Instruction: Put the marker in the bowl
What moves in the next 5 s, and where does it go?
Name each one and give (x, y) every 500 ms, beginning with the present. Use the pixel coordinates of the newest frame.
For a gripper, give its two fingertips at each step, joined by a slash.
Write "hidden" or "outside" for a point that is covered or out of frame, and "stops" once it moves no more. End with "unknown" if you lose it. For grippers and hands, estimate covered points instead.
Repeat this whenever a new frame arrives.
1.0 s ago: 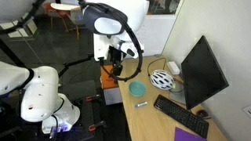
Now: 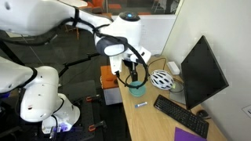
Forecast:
blue and white marker: (141, 105) (141, 105) (141, 105) (141, 105) (141, 105) (141, 105) (142, 104) (143, 98) (144, 93) (143, 90) (139, 89)
gripper: (134, 81)/(131, 69) (143, 102)/(140, 92) (145, 107)/(142, 97) (144, 109)/(141, 99) (145, 110)/(141, 101) (147, 109)/(143, 102) (145, 107)/(144, 104) (149, 105)/(148, 103) (150, 97)/(148, 95) (143, 84)/(142, 83) (139, 83)/(137, 83)

